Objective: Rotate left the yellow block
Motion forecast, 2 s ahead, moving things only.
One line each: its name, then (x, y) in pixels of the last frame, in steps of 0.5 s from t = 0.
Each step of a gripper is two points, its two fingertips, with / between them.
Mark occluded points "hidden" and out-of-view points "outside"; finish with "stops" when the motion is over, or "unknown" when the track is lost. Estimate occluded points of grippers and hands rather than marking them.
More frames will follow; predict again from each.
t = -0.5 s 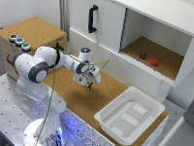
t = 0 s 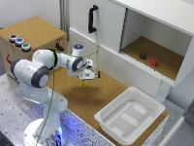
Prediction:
gripper: (85, 78)/(81, 78) (84, 79)/(81, 81) (83, 79)/(81, 81) (83, 79)/(81, 81) (85, 77)/(76, 81)

